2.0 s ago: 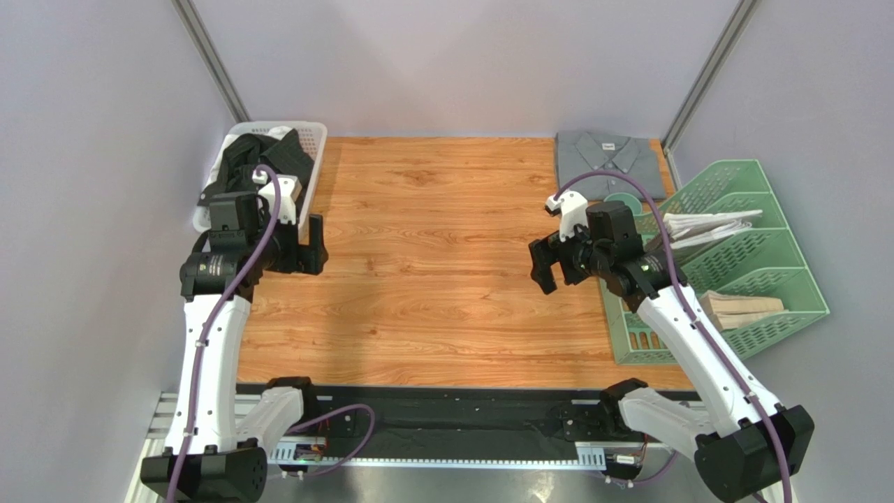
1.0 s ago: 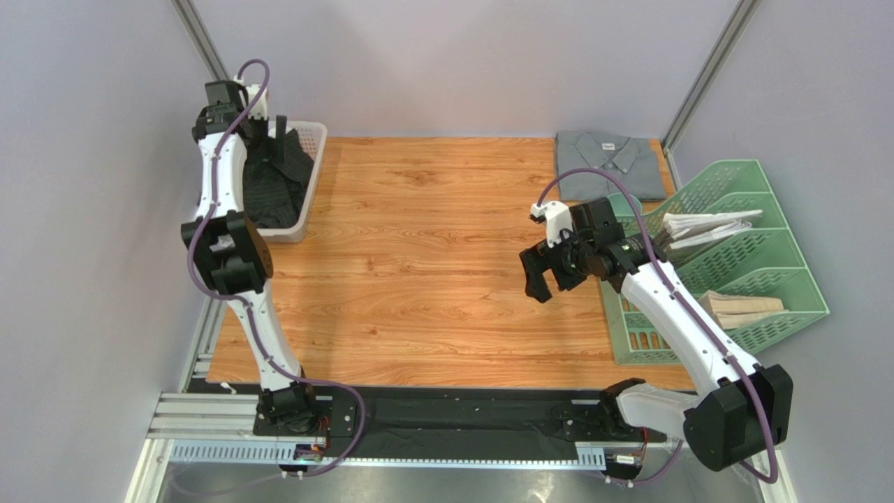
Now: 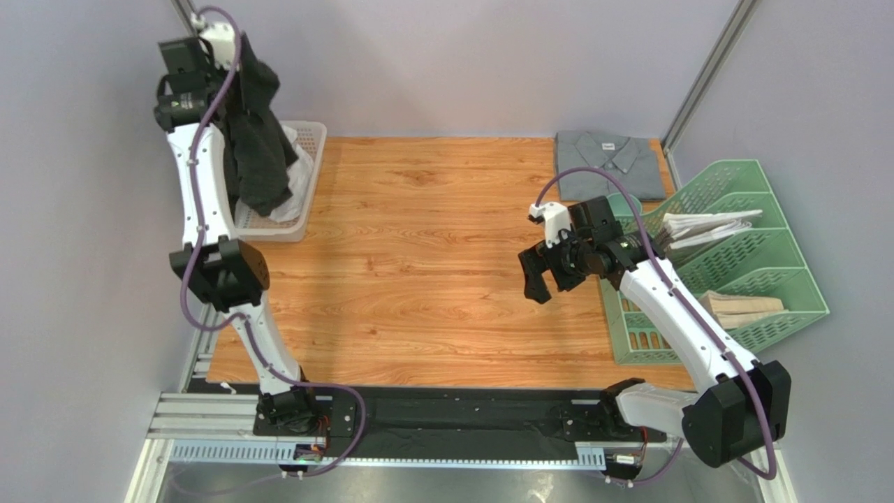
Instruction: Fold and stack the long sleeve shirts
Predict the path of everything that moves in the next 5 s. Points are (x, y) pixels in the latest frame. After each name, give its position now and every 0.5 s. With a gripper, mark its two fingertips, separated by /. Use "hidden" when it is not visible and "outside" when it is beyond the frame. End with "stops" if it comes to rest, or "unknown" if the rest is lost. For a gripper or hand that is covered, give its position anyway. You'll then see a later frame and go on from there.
dark pinstriped long sleeve shirt: (256, 136) (296, 137) (363, 95) (393, 238) (386, 297) (383, 297) (408, 272) (434, 256) (456, 248) (462, 238) (440, 264)
robot's left gripper: (239, 99)/(239, 99) (283, 61)/(283, 61) outside (352, 153)/(385, 177) (338, 288)/(357, 315) (326, 304)/(342, 328) (335, 243)/(335, 243) (346, 278)/(361, 301) (358, 289)/(358, 289) (362, 251)/(362, 251) (341, 296)/(343, 300)
robot's right gripper: (527, 295)/(558, 275) (526, 295)/(557, 275) (526, 294)/(556, 274) (530, 290)/(561, 271) (502, 296)/(526, 277) (465, 264)/(485, 250) (539, 235)/(539, 235) (537, 233)/(537, 233) (556, 193)/(556, 193) (545, 166)/(545, 166) (549, 228)/(554, 224)

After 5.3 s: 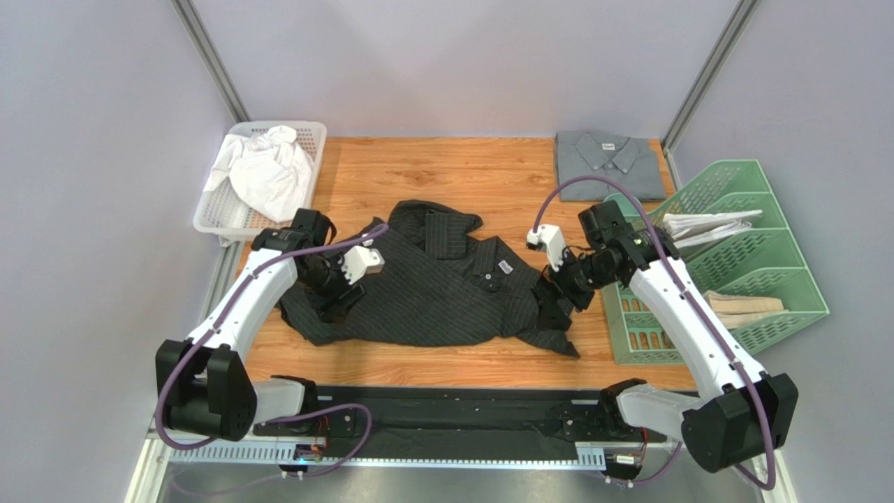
dark pinstriped long sleeve shirt: (426, 286) (426, 286) (426, 286) (426, 286) (427, 286) (427, 286) (428, 288) (429, 289) (430, 289) (434, 273) (518, 257)
robot's left gripper: (333, 302)/(343, 322) (342, 281)/(355, 300) (357, 219)/(368, 238) (377, 212)/(378, 233) (386, 227)/(383, 240) (372, 219)/(372, 219) (358, 264)/(358, 264) (353, 278)/(353, 278) (359, 265)/(359, 265) (355, 217)/(355, 217) (332, 162)/(332, 162)
robot's right gripper: (539, 326)/(556, 297) (545, 301)/(566, 284) (554, 291)/(555, 291) (554, 277)/(554, 277) (554, 268)/(554, 268) (559, 252)/(559, 252) (549, 297)/(562, 286) (555, 292)/(580, 279) (549, 273)/(577, 259) (567, 227)/(567, 227) (633, 134)/(633, 134)

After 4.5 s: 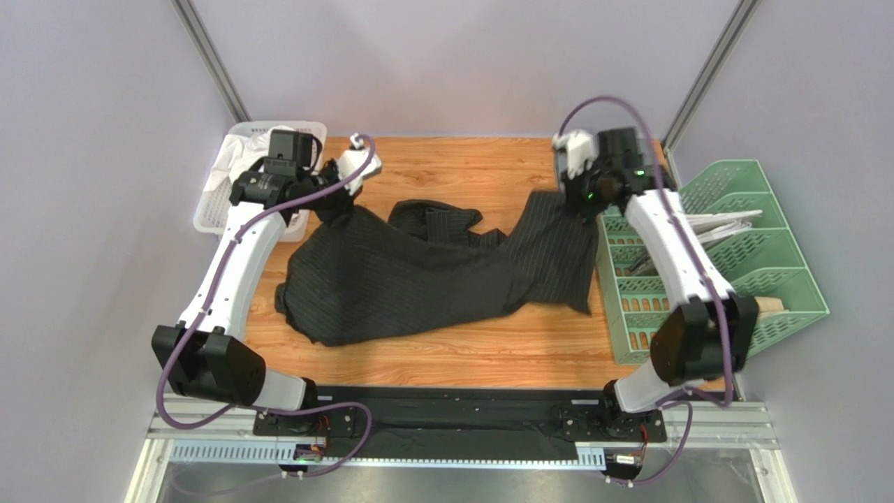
dark pinstriped long sleeve shirt: (434, 270) (526, 256) (593, 258) (568, 329) (598, 348) (591, 341) (584, 336) (554, 297) (506, 225) (525, 243) (475, 280)
robot's left gripper: (354, 209)/(354, 209) (330, 162)/(330, 162) (235, 238)/(235, 238) (261, 122)/(261, 122) (381, 214)/(395, 230) (486, 310)/(491, 321) (530, 328)/(534, 339) (514, 317)/(514, 317) (402, 193)/(402, 193) (239, 224)/(239, 224) (318, 143)/(318, 143)
robot's right gripper: (570, 213)/(570, 213) (637, 136)/(637, 136) (864, 187)/(864, 187) (743, 21)/(743, 21) (548, 154)/(548, 154) (569, 149)/(569, 149) (581, 130)/(581, 130) (588, 125)/(588, 125) (628, 90)/(628, 90) (751, 185)/(751, 185) (624, 35)/(624, 35)

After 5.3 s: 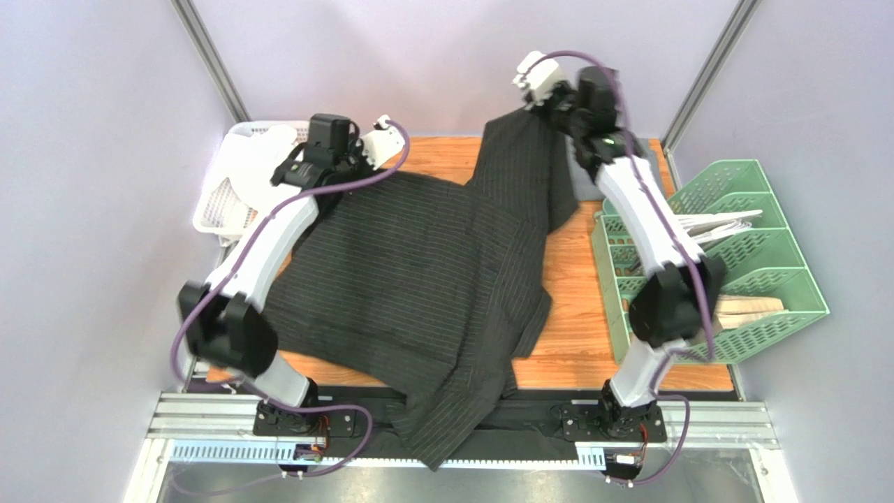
dark pinstriped long sleeve shirt: (426, 286) (422, 298) (422, 299) (442, 272) (446, 273) (450, 278) (453, 283) (457, 288) (458, 296) stops
robot's left gripper: (354, 170)/(355, 170) (329, 202)/(351, 222) (340, 266)/(358, 284) (342, 270)/(359, 287) (342, 290)/(358, 304) (329, 313)/(344, 327) (335, 270)/(352, 286) (339, 295)/(352, 305) (342, 243)/(362, 267) (366, 170)/(387, 189) (361, 172)/(380, 186)
robot's right gripper: (536, 100)/(542, 94) (515, 215)/(530, 195) (515, 306)/(524, 296) (548, 256)/(559, 246) (524, 298)/(534, 284) (549, 325)/(557, 312) (544, 306)/(552, 293) (545, 343)/(551, 333) (530, 264)/(543, 248) (532, 202)/(545, 196) (533, 181)/(543, 178)

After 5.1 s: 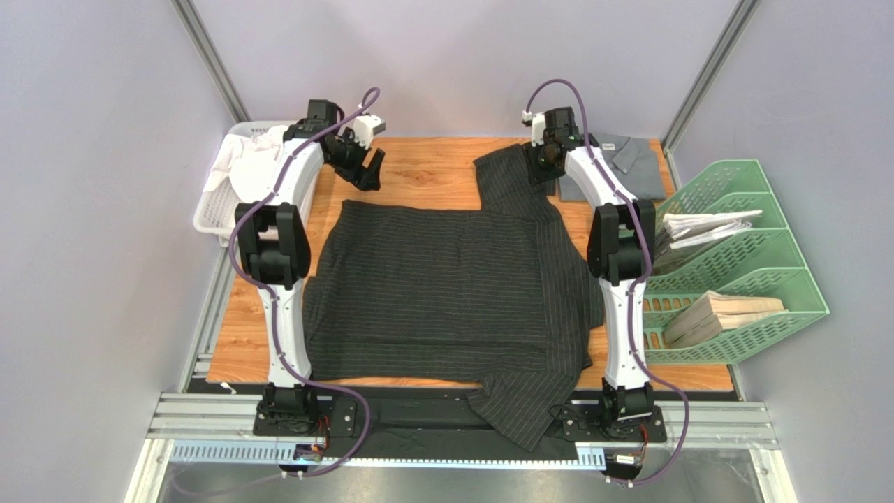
robot's left gripper: (361, 173)/(380, 187) (359, 177)/(378, 190) (356, 180)/(370, 190) (350, 204)/(356, 211) (345, 195)/(345, 195) (341, 202)/(341, 202) (333, 238)/(333, 238) (329, 263)/(330, 268) (338, 220)/(345, 233) (347, 215)/(363, 235) (348, 210)/(366, 230)
robot's right gripper: (533, 182)/(542, 179) (535, 188)/(536, 188) (534, 184)/(534, 184) (533, 171)/(533, 171) (534, 171)/(534, 171) (543, 170)/(543, 170) (551, 222)/(551, 222) (541, 277)/(553, 272) (540, 208)/(558, 201) (520, 174)/(550, 167) (527, 182)/(527, 181)

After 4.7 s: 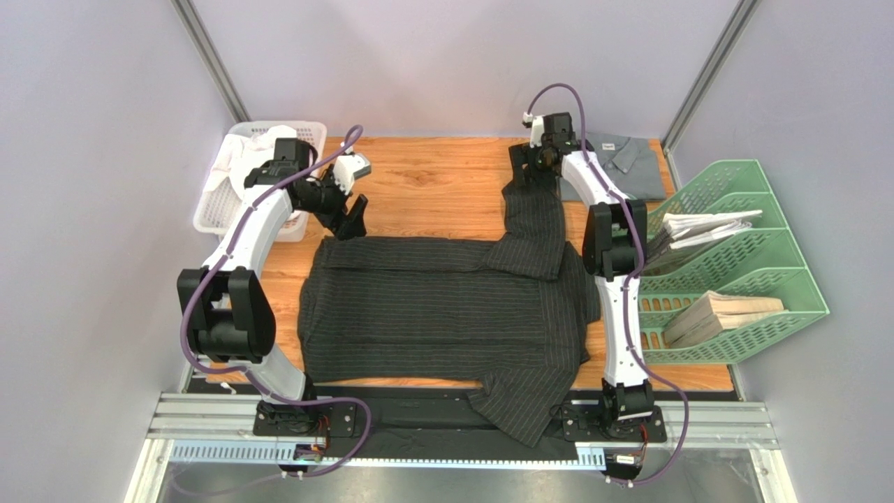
robot's left gripper: (348, 213)/(365, 233) (347, 196)/(368, 221) (340, 220)/(365, 255) (392, 300)/(395, 335) (465, 321)/(459, 348) (489, 323)/(484, 345) (487, 342)/(484, 355) (486, 348)/(486, 348) (470, 394)/(470, 394) (482, 398)/(482, 398) (455, 293)/(455, 293)
robot's right gripper: (517, 184)/(546, 177) (516, 188)/(516, 188) (496, 328)/(496, 328) (504, 364)/(507, 334) (522, 285)/(532, 283) (519, 282)/(527, 284) (518, 284)/(527, 285) (518, 282)/(526, 284) (520, 249)/(530, 248) (508, 274)/(516, 272) (517, 264)/(534, 258)

